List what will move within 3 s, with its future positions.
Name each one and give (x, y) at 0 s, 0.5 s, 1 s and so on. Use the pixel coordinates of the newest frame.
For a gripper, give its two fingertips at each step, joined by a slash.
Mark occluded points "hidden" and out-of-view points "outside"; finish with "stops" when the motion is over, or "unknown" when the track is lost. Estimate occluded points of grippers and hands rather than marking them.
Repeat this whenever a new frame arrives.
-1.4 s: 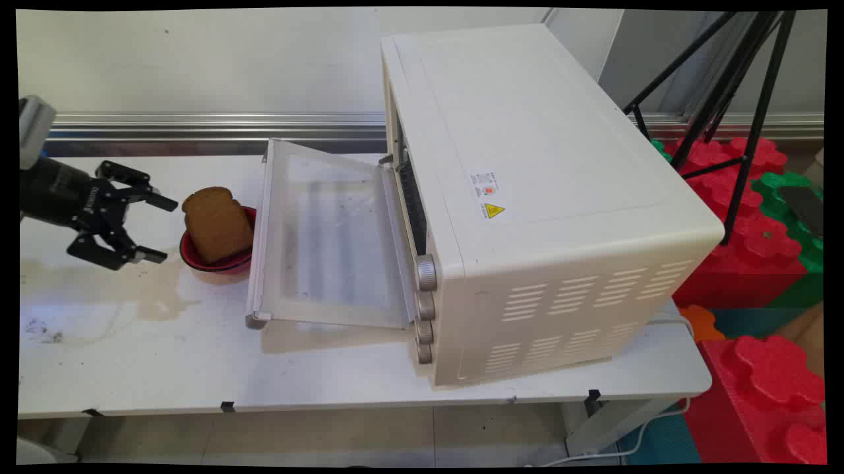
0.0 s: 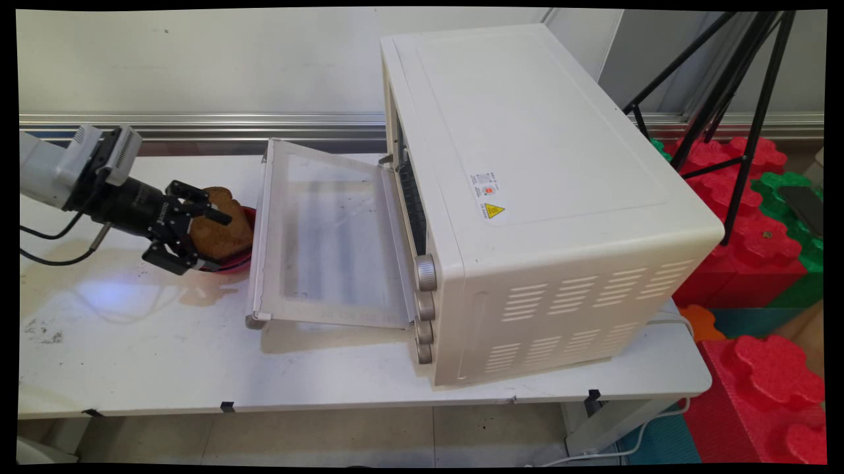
oven door with glass window: (328, 237) (328, 237) (328, 237) (330, 234) (331, 231) (333, 227) (339, 216)
black robot gripper: (229, 220)/(218, 267) (240, 230)/(231, 263) (247, 246)/(243, 253) (250, 235)/(247, 242) (254, 225)/(251, 231) (258, 214)/(255, 220) (266, 198)/(264, 204)

